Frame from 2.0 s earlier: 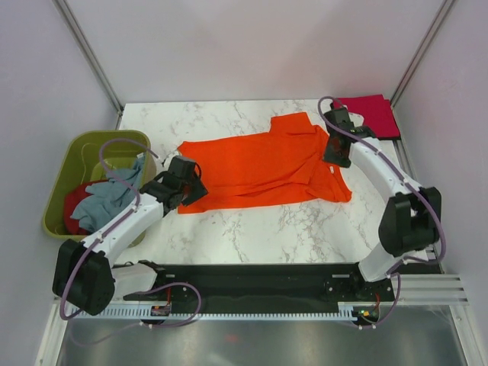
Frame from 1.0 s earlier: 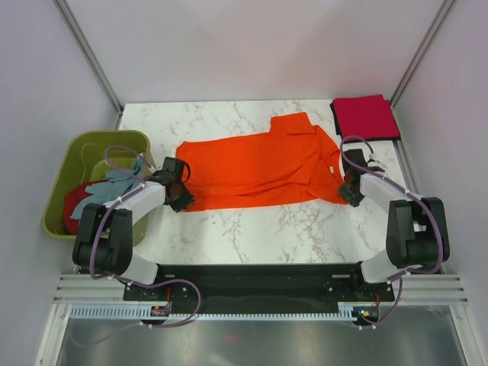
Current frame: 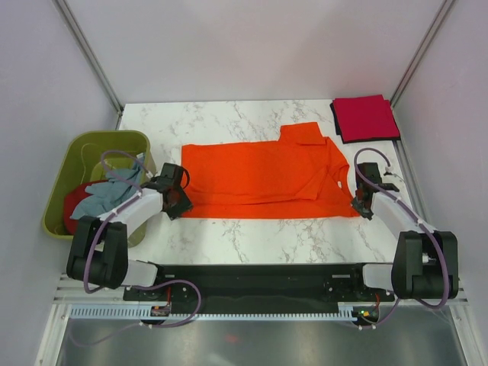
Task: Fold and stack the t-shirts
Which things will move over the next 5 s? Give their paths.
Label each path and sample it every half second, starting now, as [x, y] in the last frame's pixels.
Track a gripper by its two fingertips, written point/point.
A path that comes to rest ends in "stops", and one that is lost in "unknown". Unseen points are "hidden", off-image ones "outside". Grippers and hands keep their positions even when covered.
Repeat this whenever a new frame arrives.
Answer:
robot's left gripper: [181, 214]/[188, 209] [186, 201]/[197, 194] [191, 203]/[201, 197] [189, 201]/[199, 196] [189, 178]/[199, 173] [190, 193]/[200, 188] [183, 194]/[193, 190] [182, 194]/[192, 191] [188, 194]/[197, 192] [200, 202]/[200, 202] [198, 205]/[198, 205]
robot's right gripper: [362, 212]/[362, 212] [356, 197]/[361, 203] [326, 181]/[333, 186] [320, 178]/[329, 183] [319, 187]/[326, 193] [311, 194]/[318, 200] [312, 182]/[312, 183] [306, 176]/[306, 176] [305, 170]/[305, 170] [301, 165]/[301, 165] [299, 165]/[304, 167]

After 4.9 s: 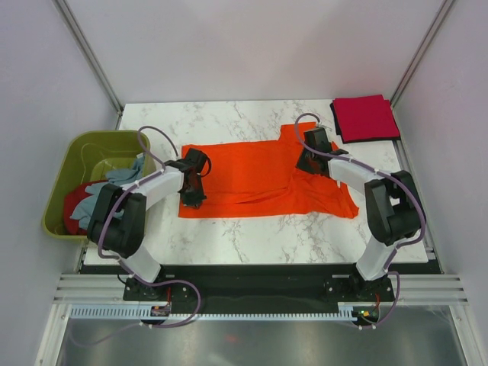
robot's left gripper: [197, 206]/[197, 206] [201, 192]/[201, 192] [200, 173]/[200, 173] [250, 165]/[259, 163] [281, 178]/[289, 177] [288, 176]/[295, 176] [296, 175]/[296, 175] [294, 176]/[294, 176] [288, 176]/[288, 176] stops
robot's right gripper: [298, 165]/[302, 167] [304, 160]/[311, 162] [316, 166]/[324, 169] [328, 158]/[335, 161] [325, 158]/[330, 159] [322, 159]/[326, 159] [322, 160]/[323, 160] [321, 160]/[321, 160] [315, 152]/[315, 152] [310, 149]/[310, 149] [308, 148]/[308, 148]

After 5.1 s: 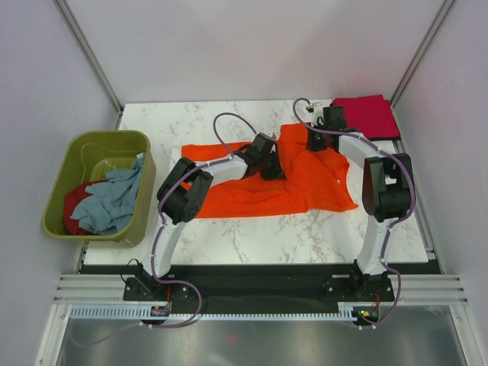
robot's left gripper: [285, 178]/[285, 178] [283, 176]/[283, 176] [268, 168]/[275, 166] [242, 199]/[247, 198] [230, 203]/[235, 202] [222, 203]/[230, 201] [205, 143]/[213, 139] [197, 145]/[205, 142] [191, 149]/[200, 147] [195, 149]/[196, 149] [195, 148]/[195, 148]
robot's right gripper: [307, 147]/[307, 147] [304, 147]/[304, 147] [324, 153]/[333, 157] [345, 197]/[352, 202] [358, 206]/[365, 209] [362, 199]/[370, 203] [332, 143]/[344, 147] [317, 131]/[327, 133] [313, 126]/[323, 128] [316, 125]/[316, 125] [315, 121]/[315, 121]

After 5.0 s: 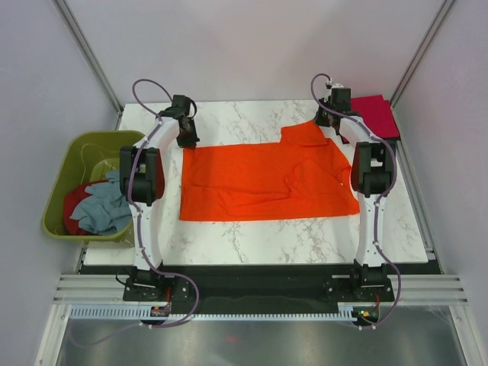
orange t-shirt: [271, 178] [272, 178] [273, 184] [273, 188] stops
robot's left gripper: [194, 147]/[194, 147] [193, 147]/[193, 147] [195, 166]/[195, 166] [192, 179]/[192, 179] [192, 179]/[192, 179] [191, 180]/[191, 180] [191, 181]/[191, 181] [192, 182]/[192, 182] [194, 175]/[199, 175] [193, 168]/[196, 168] [190, 169]/[193, 169]
robot's right gripper: [315, 120]/[315, 120] [320, 113]/[320, 113] [329, 137]/[329, 137] [334, 155]/[334, 155] [337, 162]/[337, 162] [336, 170]/[336, 170] [339, 149]/[339, 149] [341, 186]/[341, 186] [337, 185]/[343, 187] [328, 167]/[337, 170] [340, 172]/[340, 172]

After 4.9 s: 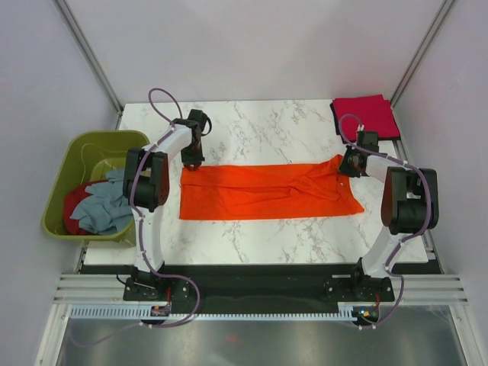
robot's left gripper: [191, 170]/[193, 169] [192, 168]/[197, 167] [217, 164]/[223, 163] [225, 184]/[230, 183] [225, 187]/[230, 186] [225, 187]/[231, 185] [234, 195]/[241, 193] [275, 191]/[282, 188] [296, 190]/[304, 187] [300, 196]/[306, 193] [287, 200]/[290, 200]
robot's right gripper: [339, 172]/[339, 172] [341, 171]/[343, 172] [329, 162]/[337, 165] [307, 176]/[314, 176] [303, 179]/[311, 178] [305, 178]/[305, 178] [302, 195]/[305, 194] [332, 185]/[339, 187] [332, 172]/[339, 176] [331, 188]/[336, 191] [334, 190]/[339, 192]

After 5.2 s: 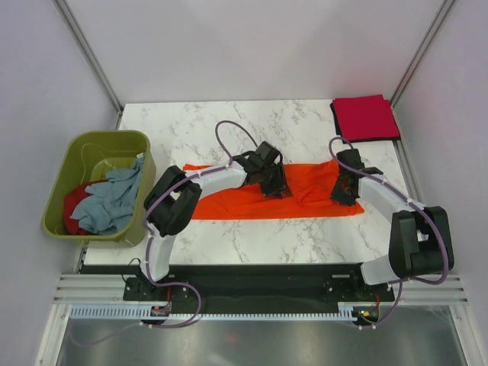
robot's left gripper: [283, 197]/[290, 195] [293, 200]/[303, 196] [290, 204]/[295, 202] [294, 202]/[294, 202] [295, 201]/[295, 201] [292, 200]/[292, 200] [287, 200]/[287, 200] [289, 196]/[298, 194] [291, 200]/[299, 198] [295, 200]/[295, 200] [292, 196]/[292, 196]
robot's right gripper: [335, 201]/[340, 203] [335, 199]/[341, 202] [333, 189]/[341, 193] [331, 200]/[339, 205] [333, 203]/[333, 203] stops

